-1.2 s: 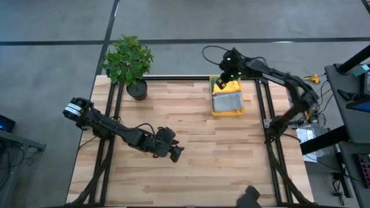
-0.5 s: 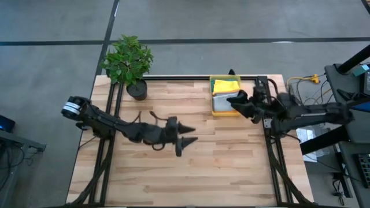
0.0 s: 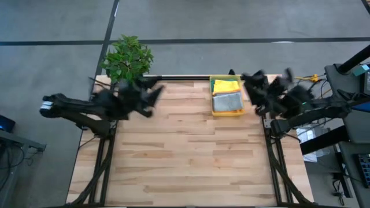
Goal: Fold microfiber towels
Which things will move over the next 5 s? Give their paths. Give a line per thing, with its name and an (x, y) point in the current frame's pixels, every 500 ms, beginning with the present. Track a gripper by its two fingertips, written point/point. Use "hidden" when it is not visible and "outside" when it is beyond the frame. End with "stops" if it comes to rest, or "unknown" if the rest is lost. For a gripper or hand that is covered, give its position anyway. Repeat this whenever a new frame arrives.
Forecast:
robot's left gripper: (165, 79)/(167, 87) (124, 68)/(126, 77) (109, 73)/(109, 80) (111, 79)/(112, 84) (124, 87)/(125, 92) (136, 98)/(135, 102) (140, 103)/(140, 107) (143, 106)/(144, 111) (145, 109)/(147, 115) stops
robot's right gripper: (241, 85)/(240, 77) (281, 60)/(282, 52) (290, 60)/(290, 55) (308, 66)/(306, 62) (291, 78)/(288, 74) (273, 95)/(268, 90) (265, 99)/(261, 94) (254, 103)/(251, 98) (247, 107)/(245, 102) (241, 111)/(240, 105) (241, 110)/(240, 105)

